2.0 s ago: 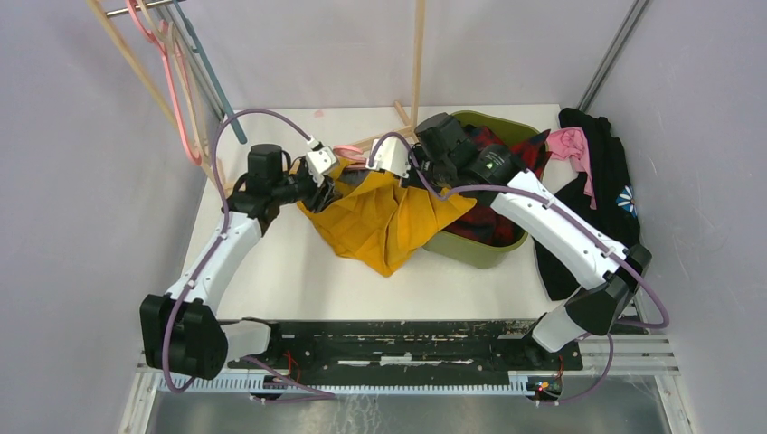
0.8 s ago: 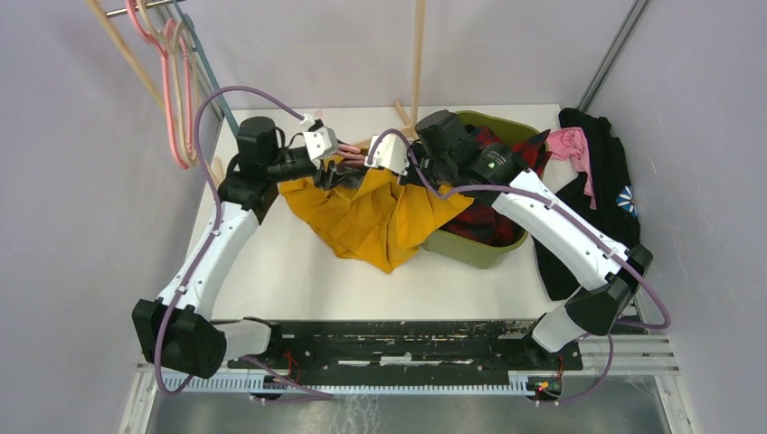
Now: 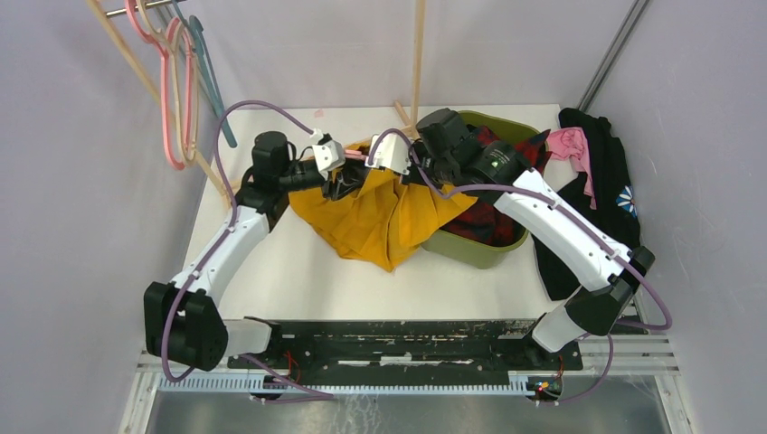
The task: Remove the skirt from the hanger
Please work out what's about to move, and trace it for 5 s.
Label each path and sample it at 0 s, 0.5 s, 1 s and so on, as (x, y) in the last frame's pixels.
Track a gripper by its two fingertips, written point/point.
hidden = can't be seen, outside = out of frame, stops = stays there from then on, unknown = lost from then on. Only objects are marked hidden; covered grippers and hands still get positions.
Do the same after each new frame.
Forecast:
yellow pleated skirt: (381, 210) (379, 206) (379, 206) (383, 210) (385, 216) (381, 214) (364, 213) (354, 210) (355, 202) (356, 195) (357, 185)
pink plastic hanger: (363, 164) (361, 162) (361, 161) (363, 161) (366, 158) (369, 152) (366, 146) (358, 143) (353, 141) (348, 139) (346, 136)
robot's left gripper: (362, 163)/(368, 181) (351, 153)/(360, 174) (355, 147)/(363, 169) (364, 151)/(372, 174) (379, 171)/(379, 171) (374, 157)/(374, 157) (352, 161)/(352, 161) (346, 160)/(346, 160) (345, 159)/(345, 159) (338, 158)/(338, 158) (336, 155)/(336, 155)
robot's right gripper: (415, 169)/(416, 167) (412, 166)/(412, 164) (409, 169)/(410, 167) (414, 170)/(414, 168) (419, 167)/(420, 165) (419, 150)/(419, 147) (395, 142)/(408, 112) (367, 142)/(381, 121) (351, 152)/(366, 136) (374, 128)/(374, 128) (375, 109)/(375, 109)

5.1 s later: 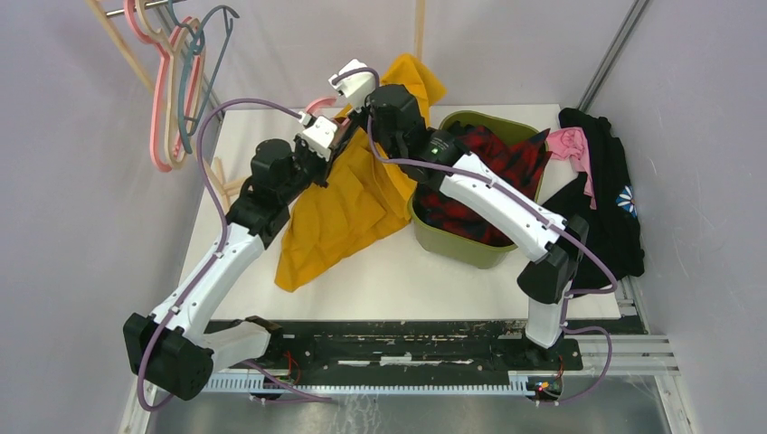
yellow pleated skirt: (357, 182) (355, 188) (349, 198) (343, 207) (337, 203) (341, 199) (351, 192) (355, 192) (359, 186) (368, 164) (379, 140)
pink plastic hanger: (345, 135) (353, 132) (350, 142) (347, 153) (345, 142) (346, 137) (342, 137) (343, 138) (344, 134) (350, 116) (362, 96)
robot's left gripper: (336, 151)/(336, 151) (342, 149)/(342, 149) (335, 163)/(335, 163) (328, 181)/(328, 181) (329, 159)/(329, 159) (330, 157)/(330, 157) (337, 157)/(337, 157) (338, 165)/(338, 165) (338, 157)/(338, 157) (344, 130)/(344, 130) (370, 109)/(370, 109)
robot's right gripper: (375, 103)/(375, 103) (381, 110)/(381, 110) (430, 63)/(430, 63) (404, 74)/(423, 63) (362, 130)/(379, 119) (349, 145)/(366, 132) (360, 140)/(376, 130) (367, 125)/(367, 125) (376, 106)/(376, 106) (391, 105)/(391, 105) (388, 112)/(388, 112)

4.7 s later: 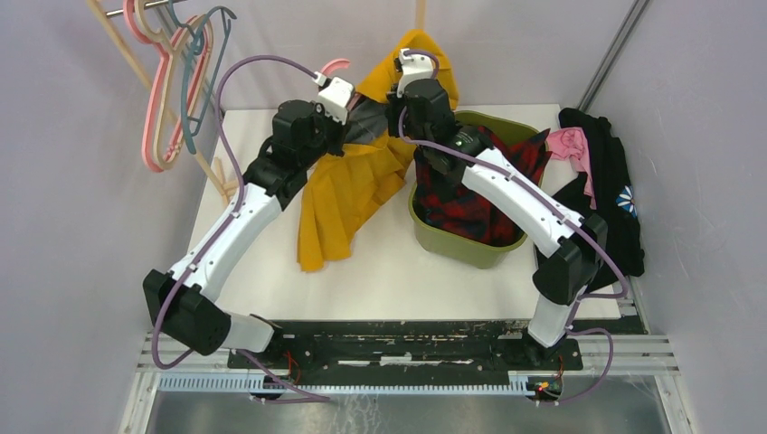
yellow pleated skirt: (372, 151) (386, 131) (401, 111) (389, 117) (374, 129) (350, 184) (341, 206) (336, 215) (330, 223) (320, 237) (326, 237)
pink plastic hanger: (356, 104) (367, 88) (379, 72) (366, 78) (353, 95) (352, 134) (354, 154) (352, 163) (346, 168) (340, 180) (344, 181)
robot's left gripper: (347, 123)/(347, 123) (382, 103)/(382, 103) (390, 87)/(390, 87) (361, 70)/(361, 70) (354, 110)/(354, 110) (347, 158)/(347, 158) (345, 181)/(345, 181) (351, 188)/(351, 188) (338, 194)/(338, 194) (322, 202)/(322, 202) (330, 201)/(330, 201)
robot's right gripper: (389, 111)/(389, 111) (386, 109)/(386, 109) (383, 112)/(383, 112) (379, 113)/(379, 113) (407, 107)/(407, 107) (384, 125)/(400, 118) (394, 150)/(408, 135) (387, 167)/(396, 147) (368, 169)/(375, 148) (366, 184)/(367, 183) (370, 190)/(372, 169)

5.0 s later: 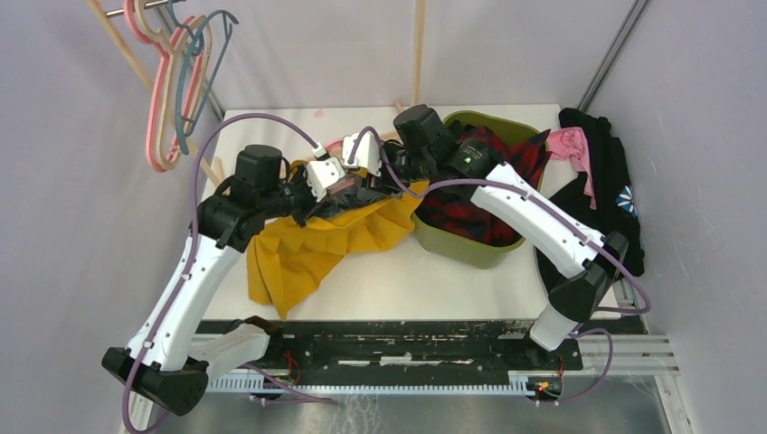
yellow pleated skirt: (326, 237) (328, 238) (327, 239) (325, 241) (327, 237) (338, 226) (345, 221) (355, 204) (366, 197) (367, 200) (371, 202)
pink plastic hanger: (344, 181) (342, 183) (341, 183) (337, 185) (335, 184) (339, 179) (345, 173) (357, 156) (367, 150) stops
robot's left gripper: (332, 201)/(332, 201) (329, 204)/(329, 204) (330, 193)/(330, 193) (332, 209)/(332, 209) (299, 136)/(334, 170) (334, 157)/(351, 183) (333, 178)/(346, 202) (343, 121)/(357, 148) (369, 137)/(376, 164) (372, 142)/(379, 166) (373, 153)/(378, 172)
robot's right gripper: (370, 189)/(372, 168) (367, 192)/(367, 187) (370, 180)/(371, 174) (371, 190)/(372, 183) (373, 189)/(374, 183) (379, 190)/(380, 184) (388, 182)/(389, 175) (400, 167)/(402, 161) (413, 161)/(415, 154) stops

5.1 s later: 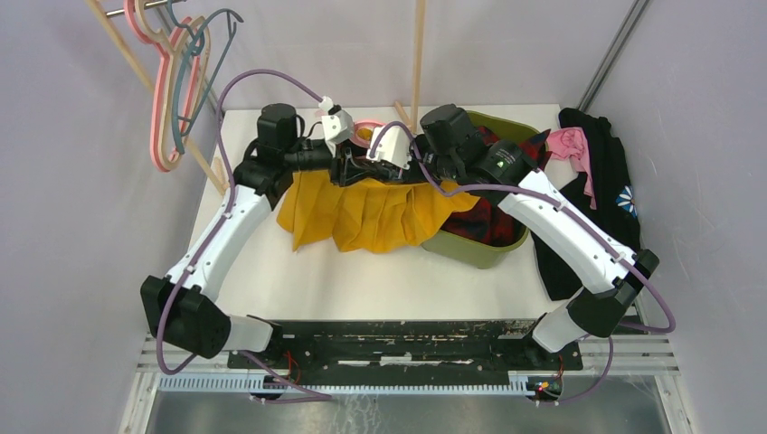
yellow pleated skirt: (372, 203) (380, 207) (380, 210) (368, 209) (355, 203) (339, 200) (328, 197) (348, 165) (364, 137) (352, 151) (340, 187)
pink plastic hanger: (370, 155) (379, 153) (383, 150) (378, 144) (368, 141) (357, 138) (353, 136) (370, 99) (374, 79) (358, 100) (349, 135)
robot's left gripper: (377, 156)/(381, 171) (388, 165)/(388, 166) (394, 156)/(394, 156) (380, 150)/(380, 150) (366, 154)/(366, 154) (345, 149)/(345, 149) (327, 154)/(327, 154) (356, 107)/(356, 107) (374, 85)/(374, 85) (363, 92)/(363, 92) (348, 162)/(348, 162)
robot's right gripper: (414, 164)/(416, 158) (418, 160)/(420, 153) (423, 153)/(425, 146) (416, 157)/(431, 119) (411, 108)/(411, 108) (403, 100)/(403, 100) (385, 107)/(385, 107) (399, 101)/(399, 101) (390, 117)/(390, 117) (396, 118)/(396, 118) (403, 109)/(403, 109)

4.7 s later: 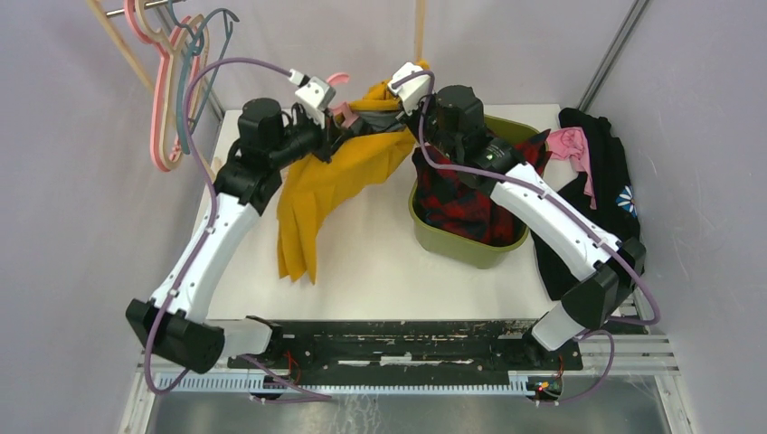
yellow pleated skirt: (342, 165) (338, 207) (331, 209) (324, 214) (324, 209) (322, 210) (318, 216) (313, 214) (313, 220) (315, 221) (313, 227)
pink plastic hanger: (348, 116) (351, 151) (355, 150) (351, 153) (354, 147) (350, 150) (344, 155) (342, 155) (346, 159) (348, 166) (346, 176)
robot's left gripper: (352, 130)/(352, 130) (345, 168)/(345, 168) (340, 166)/(340, 166) (336, 173)/(336, 173) (344, 159)/(344, 159) (343, 156)/(343, 156) (333, 173)/(333, 173) (328, 173)/(328, 173) (339, 176)/(339, 176) (349, 181)/(349, 181) (348, 196)/(348, 196)
robot's right gripper: (409, 108)/(409, 108) (401, 117)/(401, 117) (403, 122)/(419, 101) (398, 106)/(413, 84) (362, 146)/(372, 130) (359, 148)/(368, 134) (361, 146)/(369, 133) (371, 127)/(382, 112) (363, 158)/(374, 133) (362, 169)/(372, 144) (362, 183)/(370, 157)

